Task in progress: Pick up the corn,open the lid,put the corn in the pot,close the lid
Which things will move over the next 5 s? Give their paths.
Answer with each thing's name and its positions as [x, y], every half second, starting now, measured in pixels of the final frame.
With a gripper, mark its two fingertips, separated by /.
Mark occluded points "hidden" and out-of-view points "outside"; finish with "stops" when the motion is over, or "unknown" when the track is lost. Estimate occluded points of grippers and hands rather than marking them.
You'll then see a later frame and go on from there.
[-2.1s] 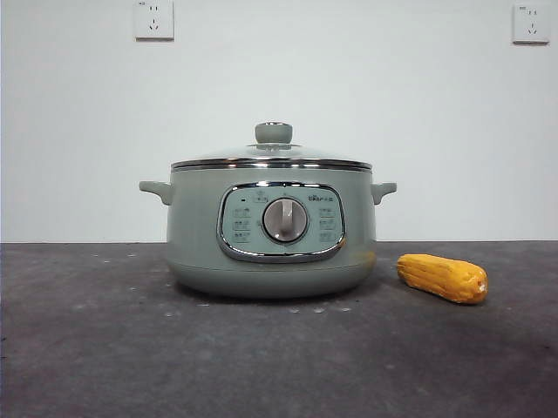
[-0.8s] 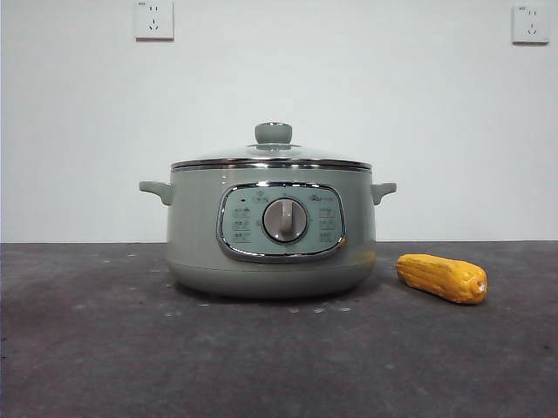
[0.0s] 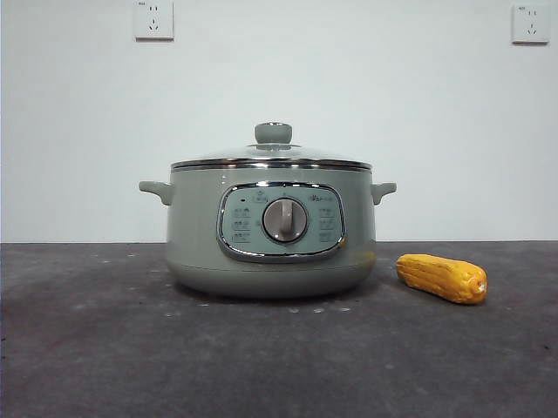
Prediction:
yellow corn cob: [442, 278] [442, 278] [442, 278] [447, 245] [467, 155] [513, 2] hidden hidden hidden hidden [506, 2]
glass pot lid with green knob: [272, 154] [272, 154] [272, 154] [272, 154] [272, 154] [272, 154] [272, 154] [272, 154] [272, 154] [269, 153] [236, 45]
left gripper: outside outside outside outside outside [132, 25]/[183, 15] [229, 95]/[281, 71] [244, 139]/[297, 129] [245, 146]/[298, 142] [256, 142]/[291, 138] outside
right gripper: outside [469, 97]/[546, 133] [429, 259]/[502, 267] [437, 247]/[488, 246] [467, 165]/[505, 159] [523, 2]/[554, 0] outside outside outside outside outside

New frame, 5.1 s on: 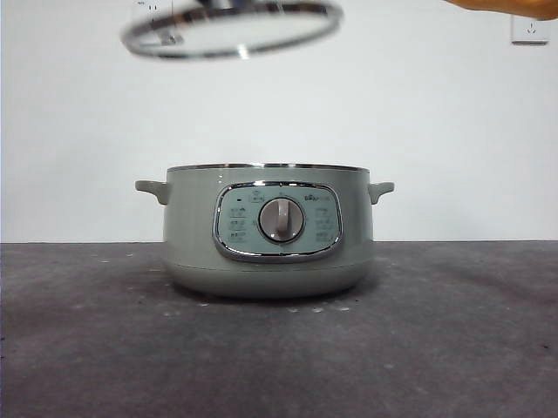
yellow corn cob: [506, 2] [355, 37] [272, 155] hidden hidden hidden hidden hidden hidden hidden hidden
glass pot lid with green knob: [231, 29] hidden hidden hidden hidden hidden [108, 11] [218, 65] [263, 139] [269, 149] [269, 152]
left gripper: outside outside outside outside outside outside outside [201, 40]/[243, 30] [250, 123]/[285, 117] [256, 137]/[290, 131] [257, 140]/[291, 136]
right gripper: outside [348, 43]/[390, 53] [269, 169]/[300, 167] [271, 217]/[301, 217] [248, 227]/[305, 230] outside outside outside outside outside outside

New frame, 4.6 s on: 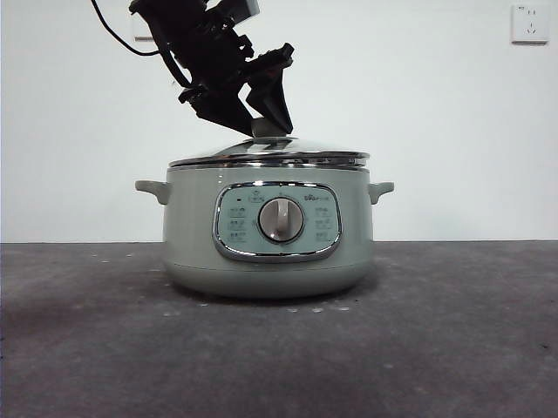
left gripper: [256, 138]/[290, 132] [257, 140]/[291, 136] [253, 130]/[291, 123] [245, 111]/[289, 98] outside outside outside outside outside outside outside

